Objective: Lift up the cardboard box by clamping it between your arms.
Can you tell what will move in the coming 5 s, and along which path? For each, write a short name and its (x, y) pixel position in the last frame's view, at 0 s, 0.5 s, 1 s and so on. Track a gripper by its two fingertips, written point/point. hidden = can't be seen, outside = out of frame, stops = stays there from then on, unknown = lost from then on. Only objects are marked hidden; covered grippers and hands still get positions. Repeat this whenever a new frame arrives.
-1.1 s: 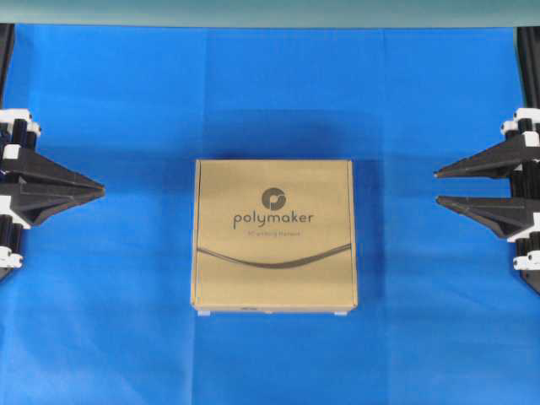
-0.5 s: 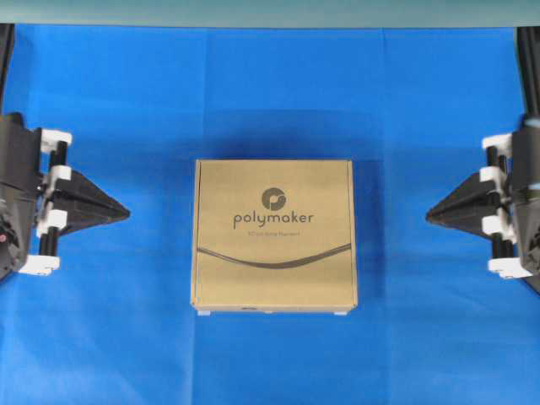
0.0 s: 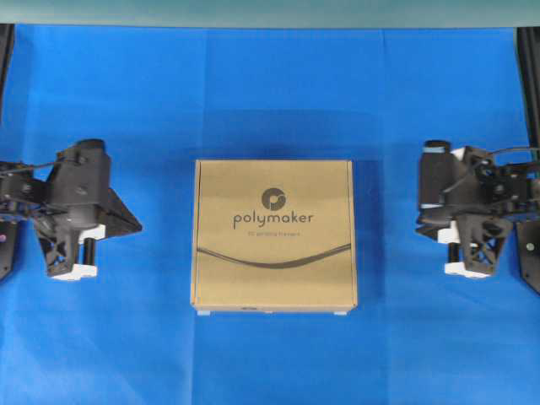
Polymaker cardboard box: (274, 235) (274, 235) (274, 235) (274, 235) (274, 235) (270, 226) (269, 209) (269, 189) (269, 170) (268, 174) (270, 203)
left gripper: (142, 226)/(142, 230) (159, 209)/(159, 256) (185, 203)/(183, 257) (196, 202)/(194, 258) (198, 202)/(195, 258) (190, 190)/(187, 250) (178, 166)/(175, 233) (166, 140)/(163, 214) (154, 114)/(150, 194) (156, 120)/(153, 198) (176, 158)/(173, 226)
right gripper: (416, 222)/(415, 230) (403, 207)/(403, 249) (373, 198)/(373, 249) (357, 197)/(358, 251) (351, 198)/(353, 253) (351, 187)/(353, 246) (361, 164)/(363, 229) (373, 139)/(376, 210) (386, 114)/(389, 192) (382, 119)/(385, 197) (366, 156)/(368, 223)

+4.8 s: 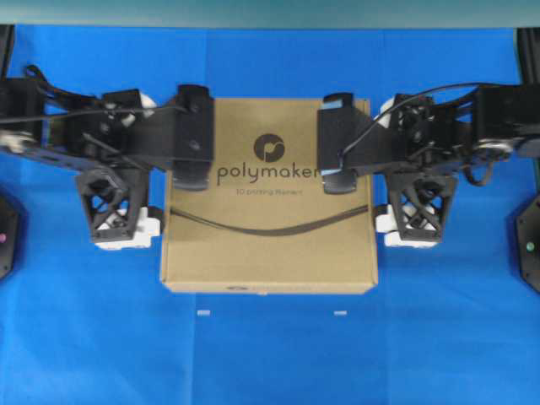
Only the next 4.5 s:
Polymaker cardboard box: (269, 196) (272, 217) (273, 228) (275, 232) stops
left gripper: (170, 149)/(167, 219) (187, 176)/(184, 240) (194, 191)/(192, 250) (198, 195)/(194, 251) (190, 195)/(188, 250) (179, 194)/(177, 247) (153, 196)/(152, 247) (135, 200)/(134, 248) (140, 194)/(139, 244) (133, 188)/(131, 240)
right gripper: (369, 148)/(371, 217) (360, 174)/(362, 236) (355, 190)/(355, 248) (354, 196)/(354, 253) (362, 198)/(361, 253) (372, 198)/(371, 251) (399, 200)/(398, 248) (426, 202)/(425, 243) (430, 193)/(429, 235) (433, 187)/(432, 231)

